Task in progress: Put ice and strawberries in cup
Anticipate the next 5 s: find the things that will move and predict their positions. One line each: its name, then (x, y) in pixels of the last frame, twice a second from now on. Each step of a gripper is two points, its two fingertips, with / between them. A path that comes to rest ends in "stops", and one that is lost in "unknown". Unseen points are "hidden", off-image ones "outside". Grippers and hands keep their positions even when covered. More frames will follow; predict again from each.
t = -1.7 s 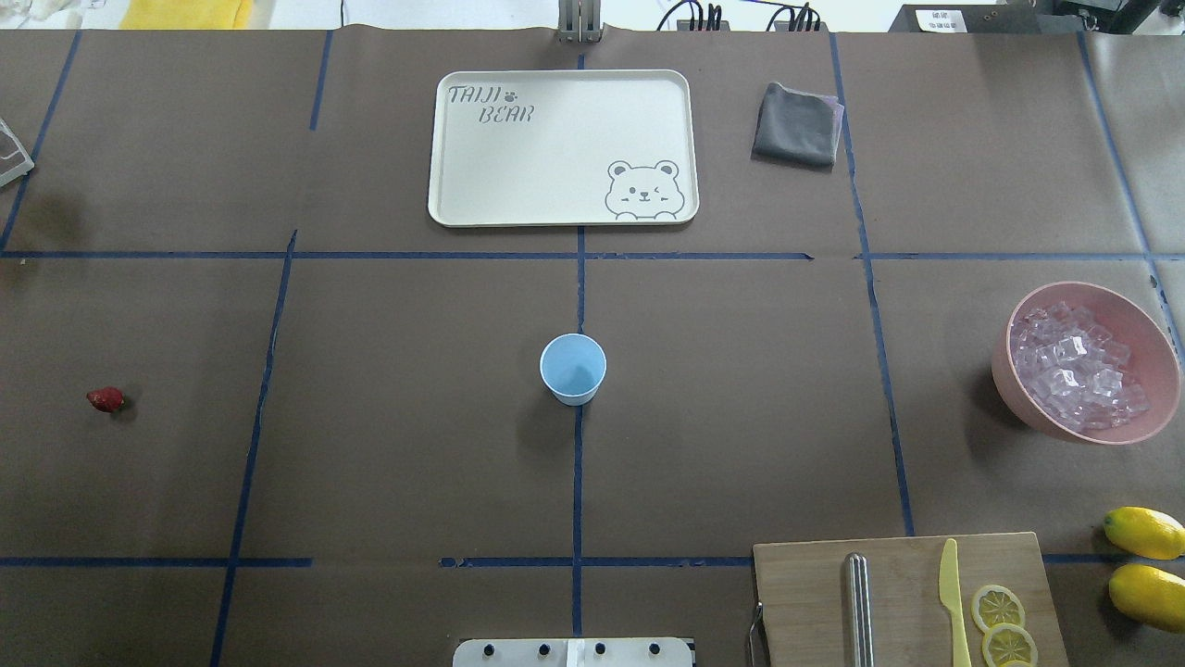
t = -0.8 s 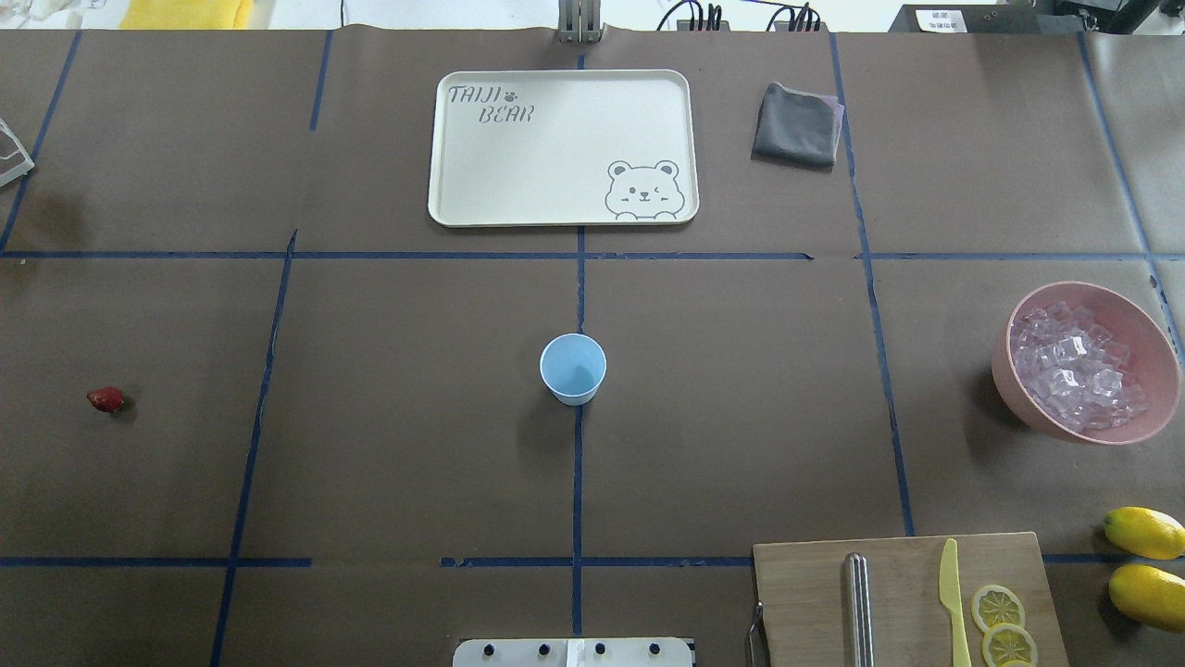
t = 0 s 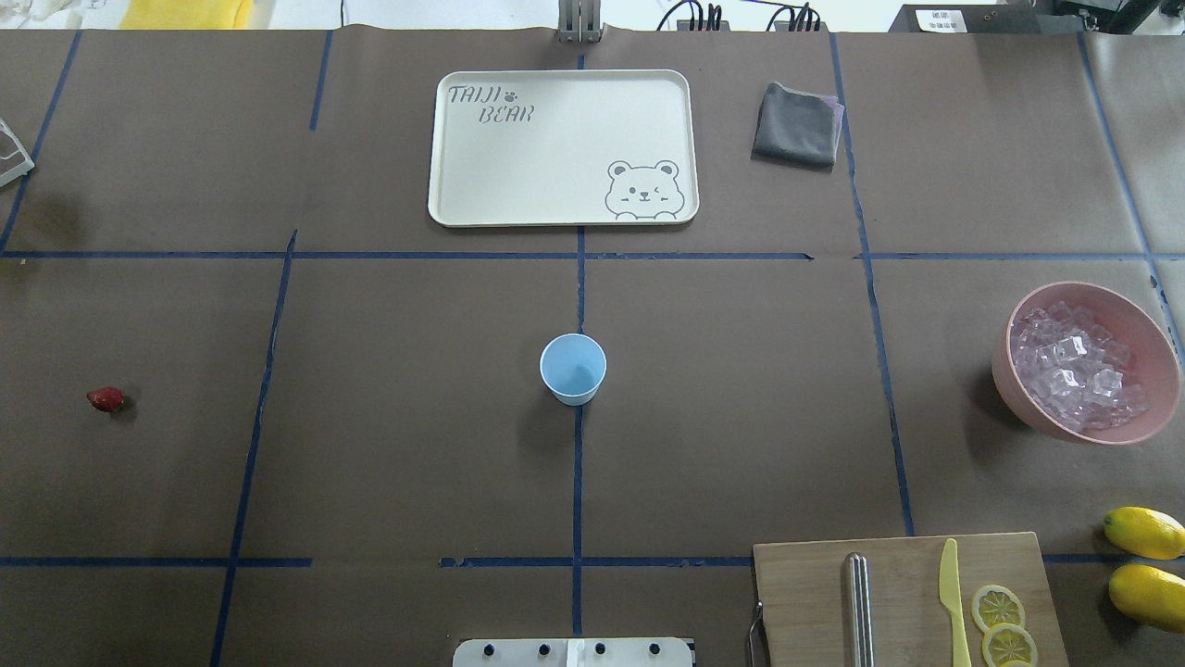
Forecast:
clear ice cube: (1105, 384) (1105, 384) (1105, 384) (1105, 384) (1105, 384) (1105, 384) (1105, 384) (1105, 384) (1105, 384) (1112, 379) (1143, 342)
robot's right gripper: outside outside (1134, 353)/outside (1099, 361)/(1158, 341) (1081, 377)/(1140, 354) (1088, 392)/(1143, 370) (1087, 393)/(1137, 373) (1085, 391)/(1134, 371) (1095, 390)/(1122, 379) (1101, 386)/(1120, 378) (1159, 335)/(1179, 330)

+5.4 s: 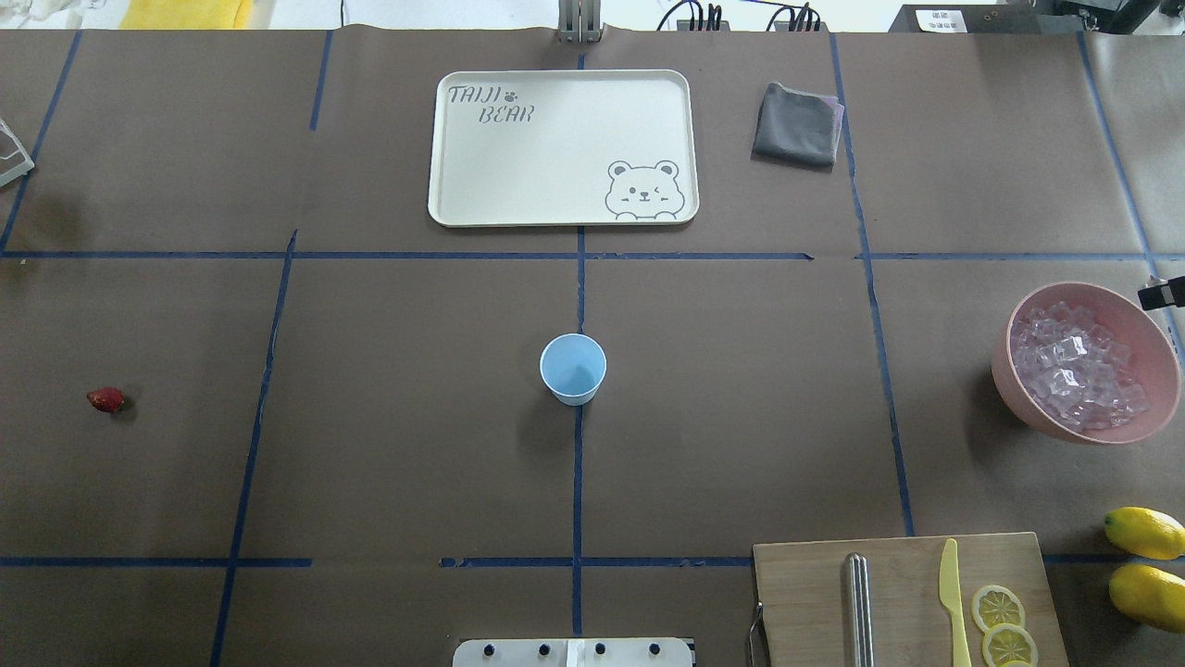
clear ice cube: (1152, 285) (1035, 247) (847, 260) (700, 296) (599, 337) (578, 360) (567, 380) stops
robot's right gripper: (1144, 302)/(1162, 297) (1017, 236)/(1039, 232) (829, 245)/(856, 242) (642, 299)/(669, 297) (575, 338)/(601, 336) (567, 357)/(591, 355) (551, 360)/(594, 354) (542, 331)/(620, 322) (640, 257)/(720, 240) (843, 239)/(914, 207) (1060, 251)/(1120, 218)

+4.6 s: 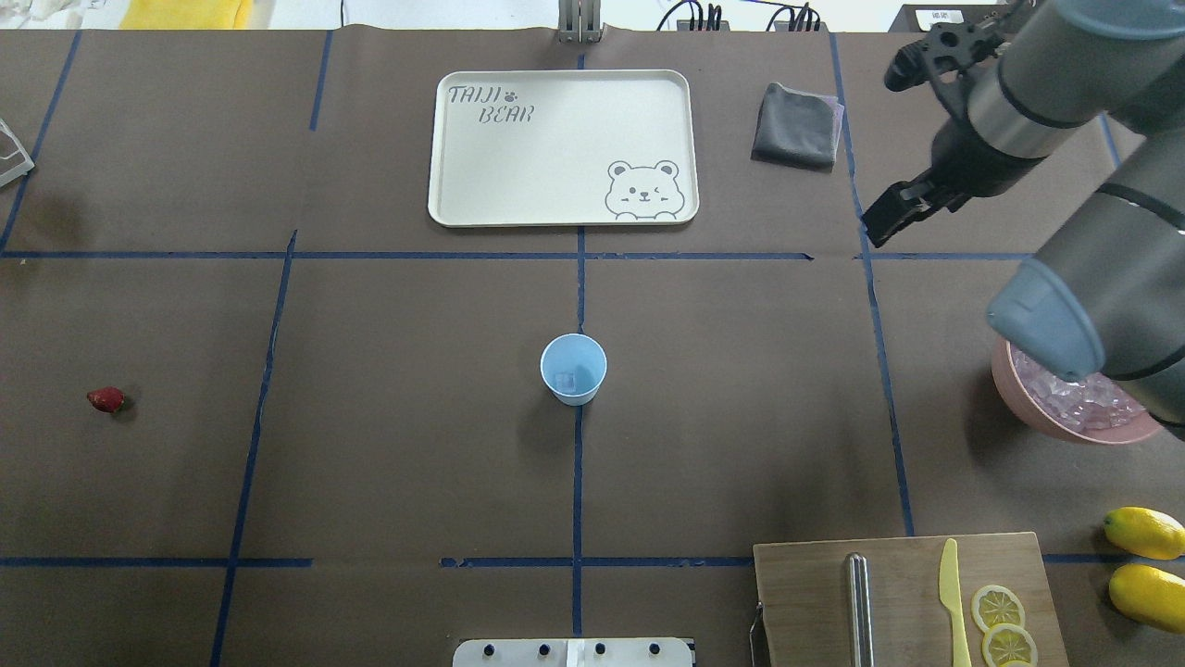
clear ice cube: hidden hidden (1070, 346) (1070, 346) (1070, 346) (1070, 346) (1070, 346) (1070, 346) (1073, 336) (1062, 288) (979, 256)
robot's right gripper: (873, 239)/(942, 207) (1086, 255)/(1146, 223) (1111, 277)/(1179, 252) (1060, 312)/(1128, 290) (1046, 337)/(1107, 316) (1038, 350)/(1094, 329) (1046, 358)/(1099, 338) (1061, 358)/(1083, 350) (1063, 352)/(1078, 346) (1057, 287)/(1075, 282) (881, 255)/(901, 252)

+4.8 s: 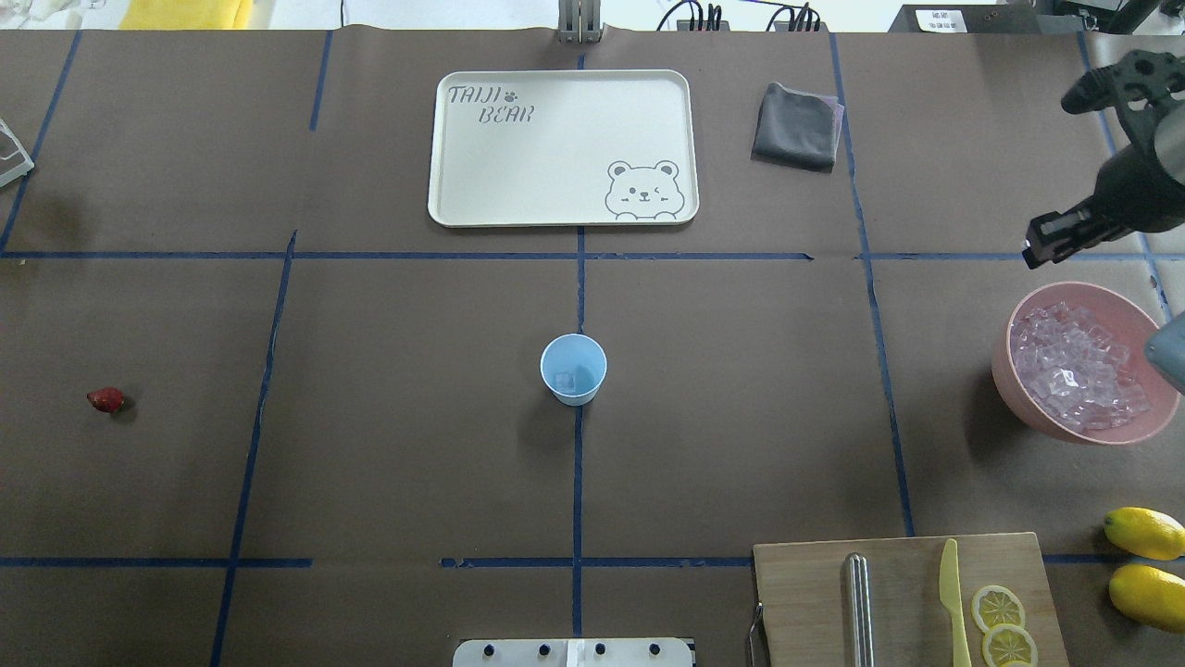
clear ice cube: (1033, 248) (856, 273) (679, 298) (583, 355) (578, 369) (581, 378) stops
robot's right gripper: (954, 247)/(973, 243) (733, 284)/(753, 282) (609, 318)/(631, 317) (571, 352)/(590, 350) (569, 366)/(587, 365) (548, 364)/(606, 359) (558, 332)/(636, 325) (705, 281)/(780, 264) (939, 275)/(1008, 244) (1076, 319)/(1142, 289) (1048, 342)/(1119, 325)

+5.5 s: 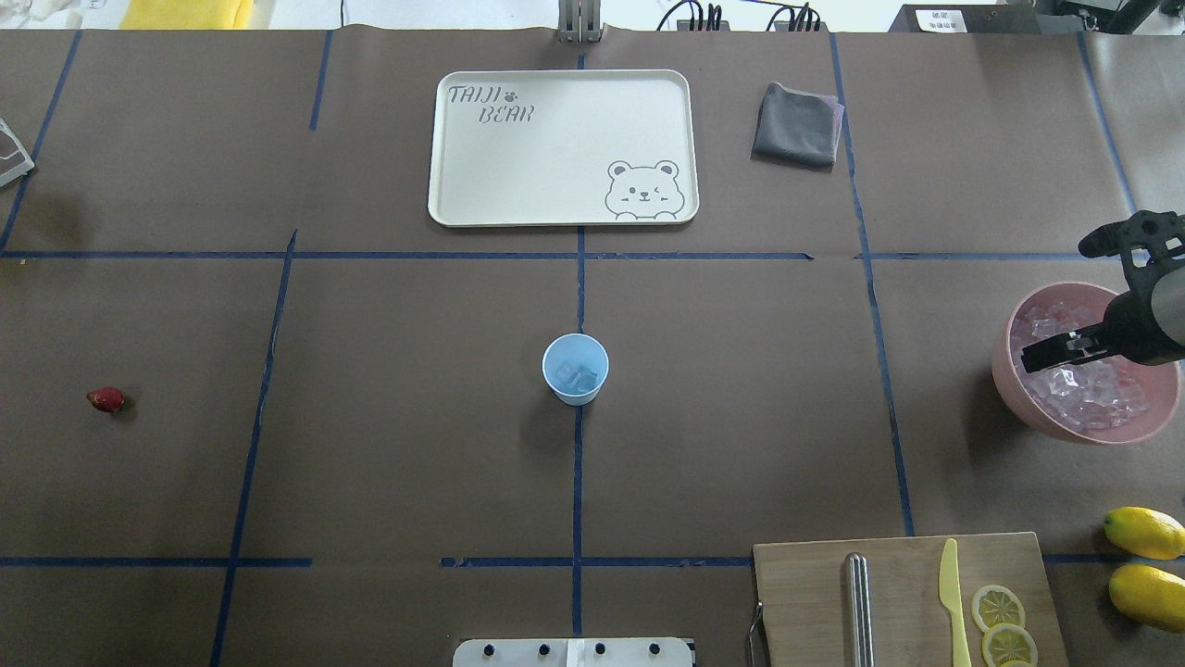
clear ice cube: (1063, 382) (1063, 382) (1063, 382) (1063, 382) (1061, 381) (1061, 369) (1066, 331) (1012, 303) (887, 276) (712, 290) (615, 297)
robot's right gripper: (1026, 365)/(1096, 350) (1035, 376)/(1101, 362) (1039, 387)/(1100, 374) (1034, 393)/(1089, 380) (1048, 390)/(1068, 385) (1051, 380)/(1068, 376) (1062, 339)/(1079, 336) (1010, 315)/(1027, 311) (860, 275)/(877, 270) (715, 302)/(732, 293) (620, 309)/(638, 303)

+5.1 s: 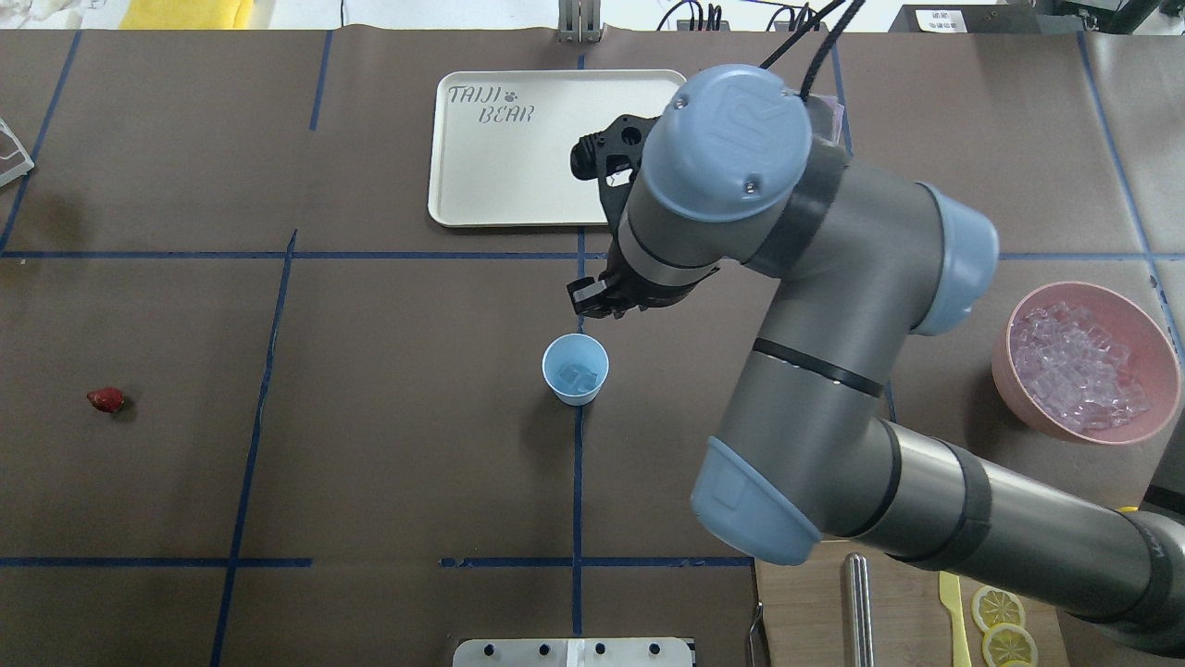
clear ice cube: (591, 298) hidden (570, 365) (573, 375) stops
robot's right gripper: (599, 316)/(618, 311) (558, 352)/(577, 349) (563, 359)/(581, 356) (539, 362)/(600, 353) (554, 358)/(632, 346) (577, 358)/(655, 346) (582, 347)/(660, 335) (677, 259)/(753, 241) (891, 181)/(959, 151) (1159, 192)/outside outside

